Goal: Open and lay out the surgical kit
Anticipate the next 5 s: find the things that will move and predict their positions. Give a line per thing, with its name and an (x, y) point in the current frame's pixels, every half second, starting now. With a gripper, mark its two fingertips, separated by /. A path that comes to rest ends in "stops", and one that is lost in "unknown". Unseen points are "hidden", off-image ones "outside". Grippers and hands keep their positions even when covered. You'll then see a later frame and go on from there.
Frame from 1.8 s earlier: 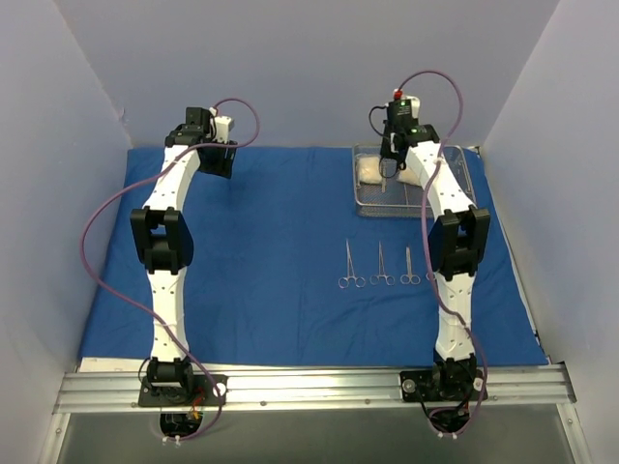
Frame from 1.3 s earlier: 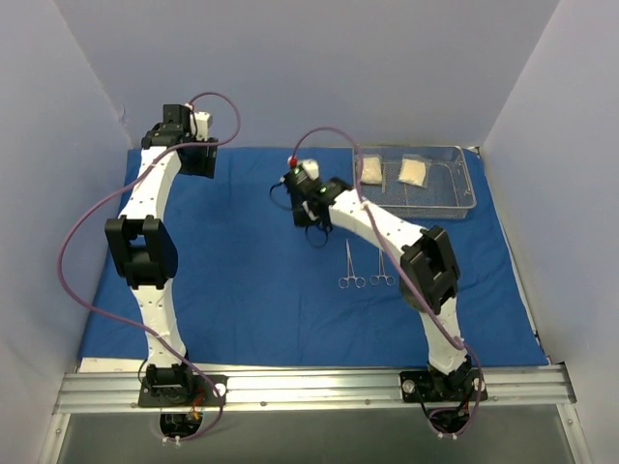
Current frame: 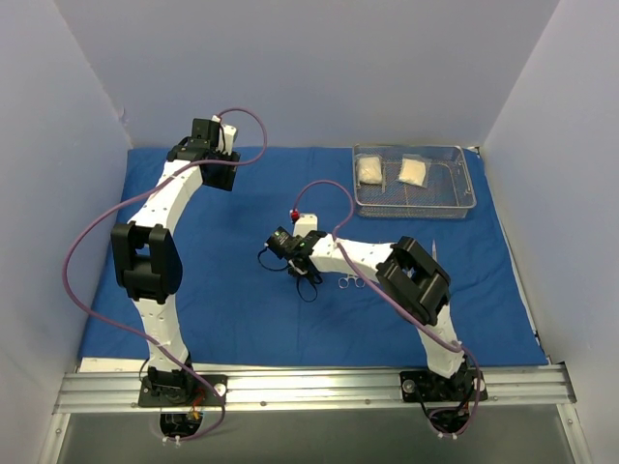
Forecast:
medium steel tweezers: (384, 178) (384, 178) hidden (384, 178) hidden hidden hidden hidden hidden hidden (298, 186)
left gripper: (212, 188)/(231, 190) (212, 188)/(231, 191) (203, 181)/(223, 185) (192, 185)/(211, 190) (193, 186)/(212, 191) (192, 185)/(211, 190) (192, 185)/(211, 191) (192, 186)/(211, 191) (192, 188)/(211, 192) (204, 189)/(223, 193) (240, 193)/(261, 193)
right gripper: (299, 270)/(306, 270) (287, 253)/(305, 256) (355, 174)/(372, 178) (373, 181)/(387, 183) (380, 188)/(389, 189) (381, 189)/(386, 189) (375, 196)/(379, 196) (358, 216)/(361, 216) (340, 235)/(344, 235) (323, 240)/(327, 239) (306, 214)/(309, 212)

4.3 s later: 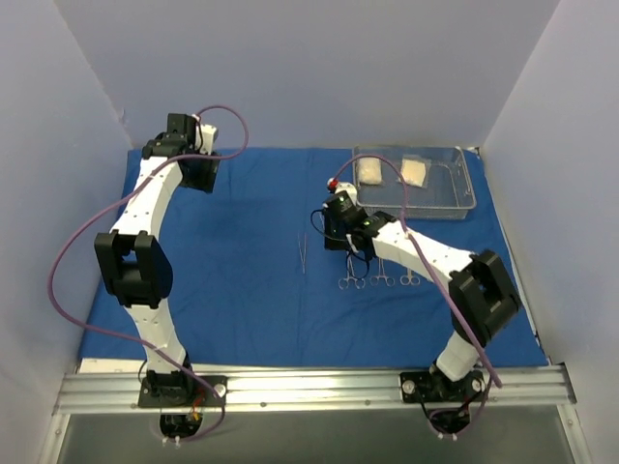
left gripper: (192, 188)/(211, 192) (228, 191)/(249, 193) (254, 189)/(276, 188) (269, 177)/(283, 174) (283, 169)/(285, 167) (277, 174)/(280, 172) (255, 188)/(259, 186) (242, 197)/(252, 191) (235, 202)/(256, 188) (223, 202)/(258, 184) (210, 197)/(253, 182)
right gripper: (329, 248)/(333, 248) (311, 223)/(315, 221) (298, 202)/(300, 200) (292, 194)/(294, 191) (291, 191)/(299, 195) (284, 192)/(301, 209) (263, 204)/(278, 219) (256, 211)/(268, 222) (260, 216)/(267, 220) (280, 221)/(284, 221) (301, 234)/(305, 234)

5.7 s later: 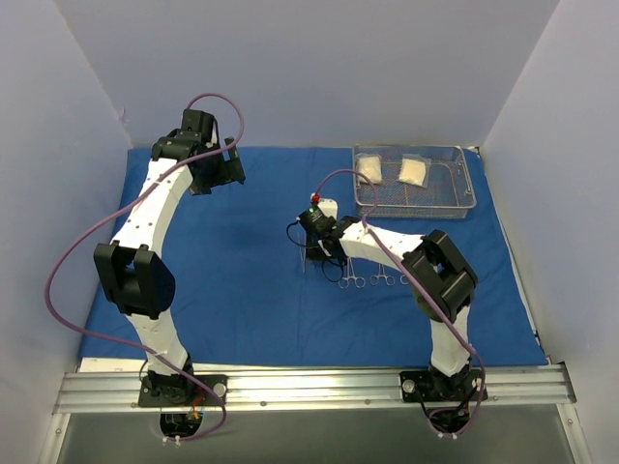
narrow white gauze packet: (369, 169) (369, 169) (369, 169) (369, 169) (369, 169) (369, 169) (369, 167) (382, 142) (355, 126) (267, 179) (260, 204)
left gripper: (200, 194)/(244, 183) (201, 196)/(244, 184) (201, 194)/(243, 185) (201, 189)/(238, 186) (200, 184)/(234, 186) (201, 182)/(231, 188) (202, 185)/(232, 192) (203, 187)/(233, 194) (210, 186)/(240, 191) (221, 178)/(250, 179) (210, 193)/(240, 190)
right gripper: (309, 259)/(313, 259) (309, 260)/(315, 260) (317, 249)/(325, 250) (339, 219)/(350, 221) (361, 188)/(375, 192) (374, 170)/(386, 175) (370, 173)/(374, 176) (385, 147)/(387, 149) (356, 131)/(358, 134) (270, 182)/(272, 185) (268, 204)/(272, 207)

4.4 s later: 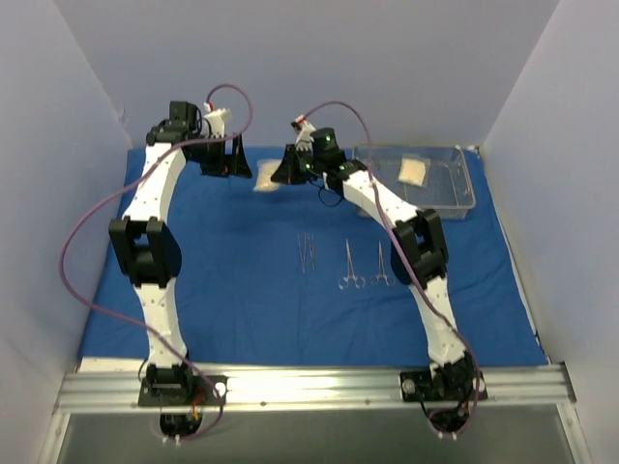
narrow white gauze packet: (268, 175) (260, 204) (260, 205) (263, 203) (267, 202) stops
square white gauze packet: (413, 171) (413, 171) (413, 171) (413, 171) (413, 171) (413, 169) (414, 165) (403, 134) (318, 150) (303, 182) (296, 199)
left gripper: (222, 176)/(251, 178) (210, 192)/(240, 189) (208, 194)/(238, 191) (219, 195)/(245, 196) (234, 198)/(256, 201) (237, 198)/(259, 201) (237, 198)/(259, 201) (232, 195)/(255, 199) (225, 191)/(247, 194) (222, 192)/(244, 194) (220, 192)/(243, 194)
right gripper: (271, 178)/(273, 181) (267, 208)/(269, 211) (277, 174)/(297, 177) (350, 151)/(368, 159) (401, 166)/(416, 176) (414, 172)/(423, 179) (420, 168)/(423, 170) (405, 132)/(408, 136) (324, 149)/(327, 153) (309, 185)/(312, 188) (304, 203)/(306, 204)

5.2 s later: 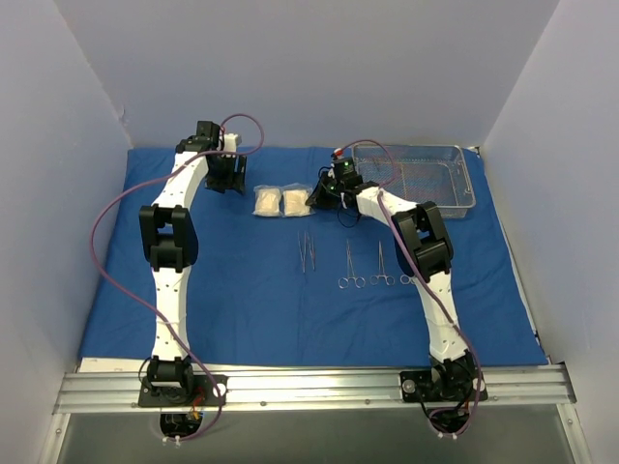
short steel tweezers: (378, 167) hidden hidden hidden hidden hidden hidden hidden (339, 146) (312, 157) hidden
left gripper: (220, 192)/(243, 193) (219, 192)/(243, 194) (219, 192)/(242, 194) (219, 192)/(242, 194) (219, 192)/(242, 194) (218, 192)/(242, 194) (216, 192)/(240, 194) (217, 188)/(241, 190) (217, 179)/(241, 181) (209, 180)/(234, 182) (192, 204)/(218, 205)
right gripper: (306, 203)/(308, 205) (320, 196)/(327, 200) (347, 185)/(357, 189) (373, 173)/(386, 177) (374, 175)/(384, 177) (375, 175)/(382, 176) (376, 173)/(380, 173) (368, 164)/(371, 164) (343, 158)/(346, 156) (317, 196)/(320, 195) (321, 268)/(324, 268)

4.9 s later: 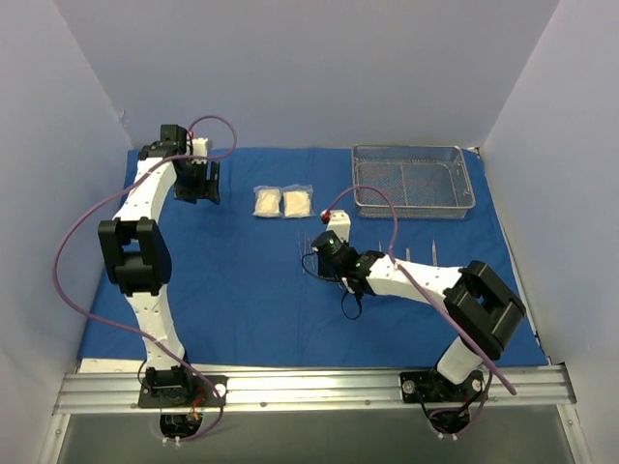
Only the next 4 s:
left gripper: (192, 203)/(219, 204) (187, 212)/(214, 213) stops
right gripper: (320, 268)/(324, 268) (323, 268)/(327, 268) (319, 269)/(323, 269) (317, 270)/(321, 270) (316, 270)/(323, 270) (313, 271)/(326, 273) (377, 239)/(395, 246) (445, 226)/(466, 238) (464, 235)/(486, 247)

